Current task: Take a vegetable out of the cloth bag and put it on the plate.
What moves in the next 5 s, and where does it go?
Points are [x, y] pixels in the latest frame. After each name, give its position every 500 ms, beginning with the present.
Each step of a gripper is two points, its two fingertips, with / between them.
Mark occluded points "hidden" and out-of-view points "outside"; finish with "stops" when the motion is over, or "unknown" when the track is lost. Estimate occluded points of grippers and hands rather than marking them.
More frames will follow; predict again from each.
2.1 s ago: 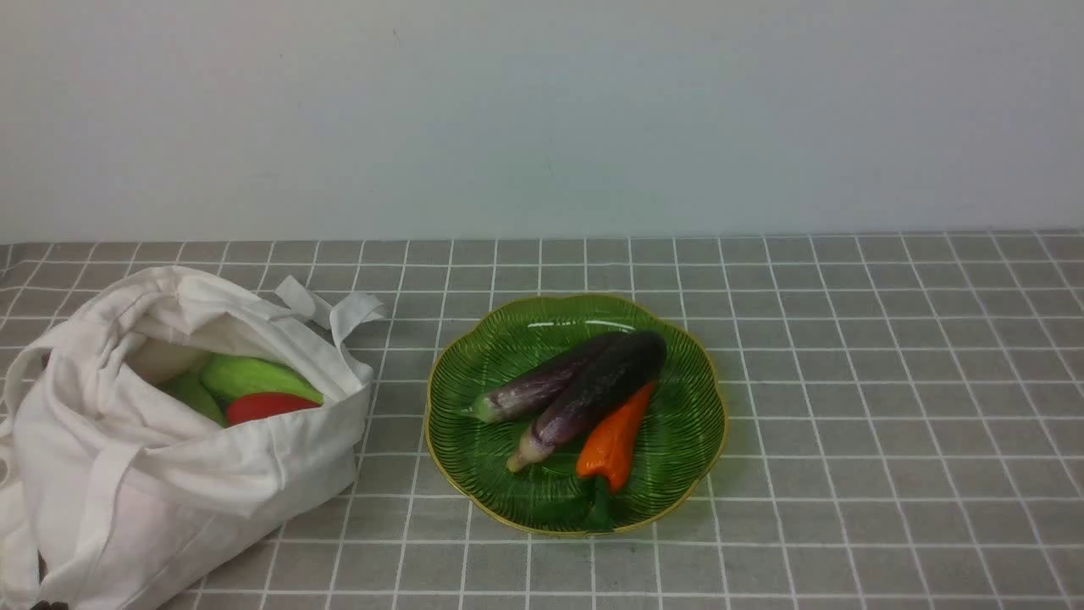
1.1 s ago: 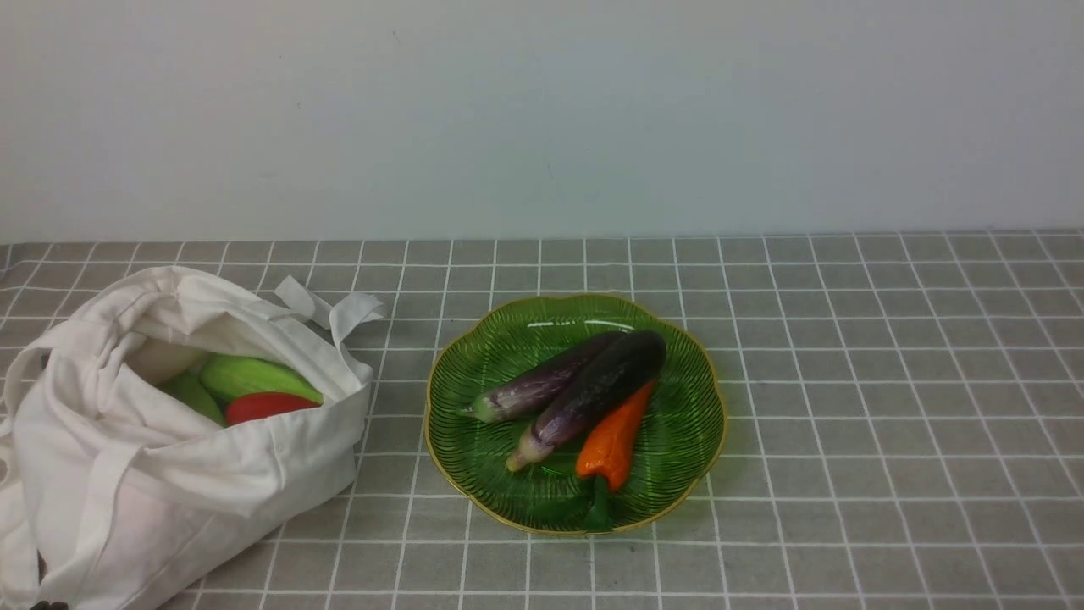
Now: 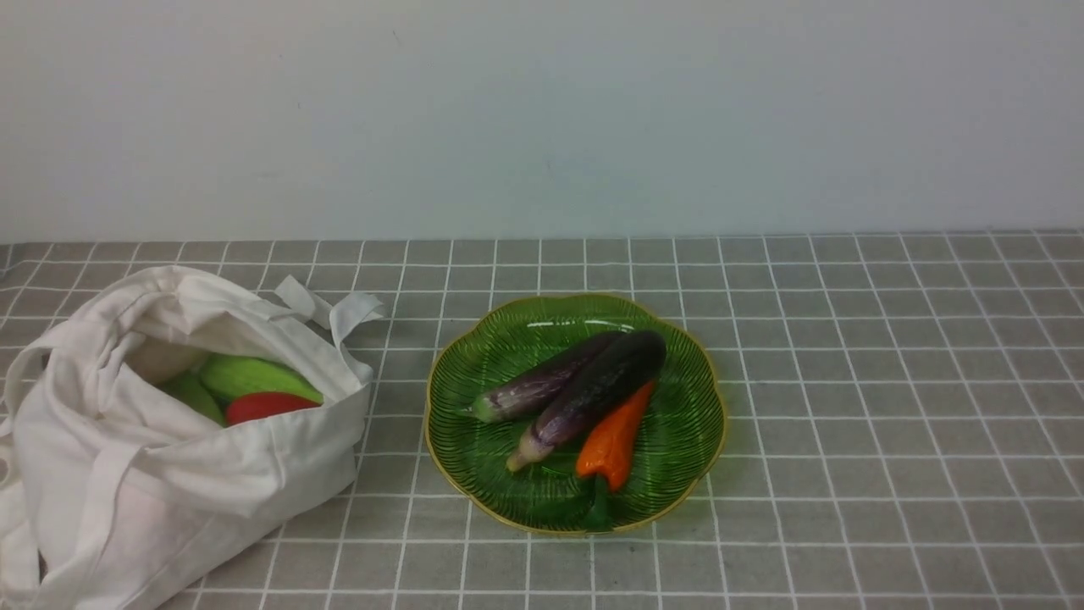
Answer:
light green gourd: [254, 383] [254, 383] [254, 383] [252, 386] [264, 400] [269, 404] [273, 401] [276, 400] [278, 410] [278, 418] [272, 411]
red bell pepper: [271, 425] [271, 425] [271, 425] hidden hidden [274, 461] [274, 461] [274, 461] [263, 462] [247, 463] [235, 466]
white cloth bag: [180, 437] [180, 437] [180, 437] [177, 439] [183, 447] [191, 455] stops
robot's left gripper: outside [198, 307]/[198, 307] [234, 379]/[234, 379] [249, 370]/[266, 392] [233, 403]/[270, 443] [261, 461]/[268, 466] [226, 318]/[226, 318] [246, 386]/[248, 387] [270, 445]/[324, 474] [286, 474]/[301, 483] [236, 367]/[236, 367]

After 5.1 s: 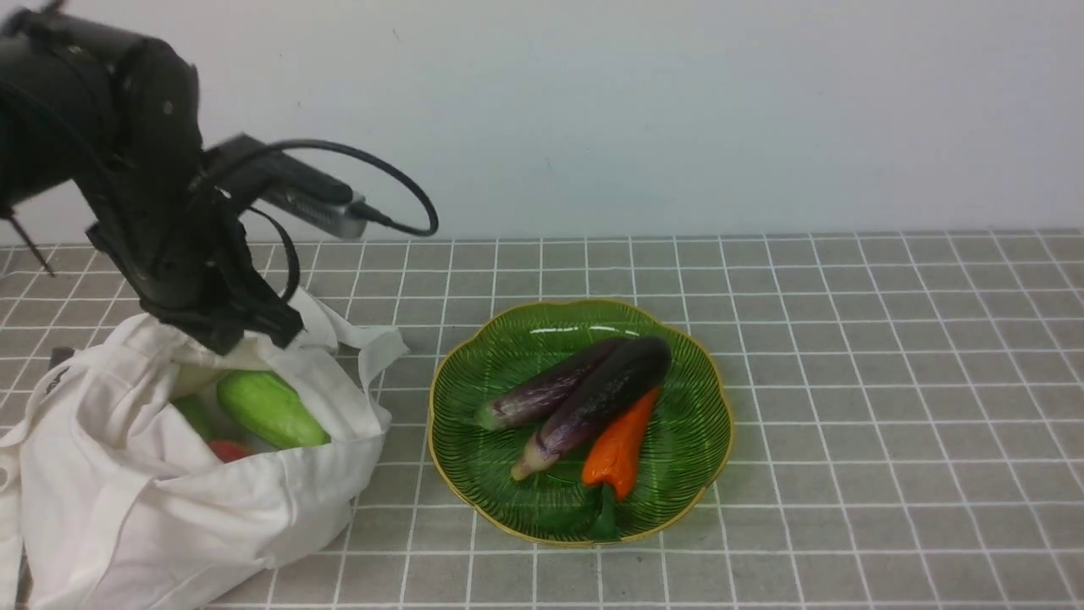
light green gourd: [271, 410] [271, 400] [271, 390] [271, 382] [271, 375] [271, 367] [255, 350] [275, 235] [503, 310] [667, 413] [665, 433]
red bell pepper: [234, 466] [237, 459] [239, 452] hidden hidden hidden [271, 425] [285, 391] stops
white cloth bag: [191, 457] [189, 455] [187, 452] [188, 449] [191, 447] [194, 444] [200, 447] [202, 441] stops
robot's left gripper: [229, 349]/[229, 349] [255, 393]/[266, 402] [239, 399]/[271, 445] [275, 335]/[302, 387] [284, 335]/[301, 388] [288, 350]/[303, 391] [263, 341]/[304, 369] [228, 231]/[283, 250] [580, 294]/[629, 311] [670, 394]/[717, 415] [628, 379]/[701, 410]

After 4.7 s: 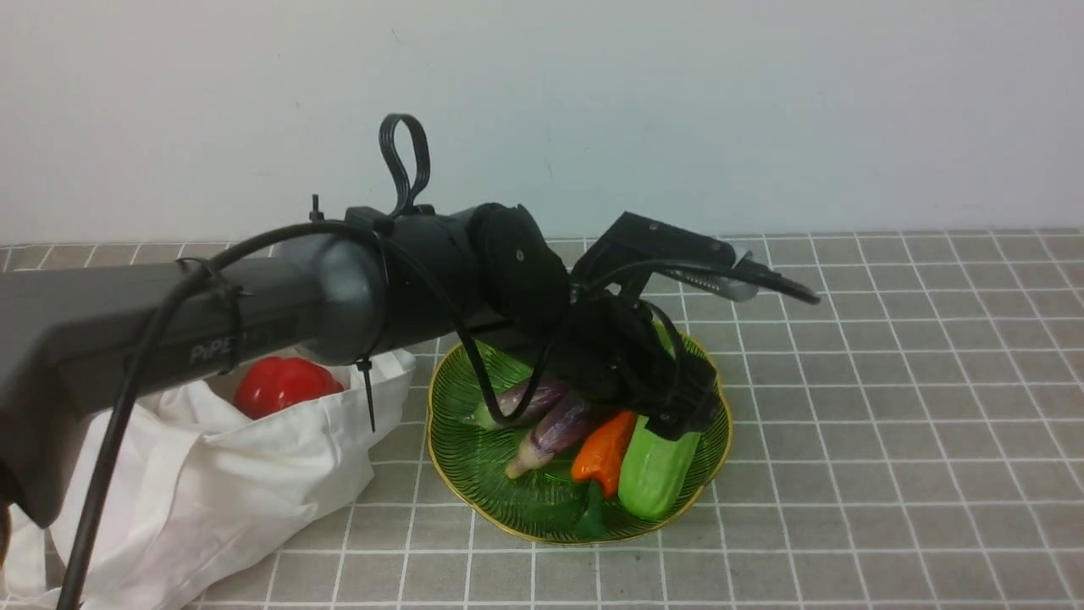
robot's left gripper: [655, 391]/[718, 422] [604, 318]/[637, 331] outside outside outside outside [5, 568]/[5, 568] outside stops

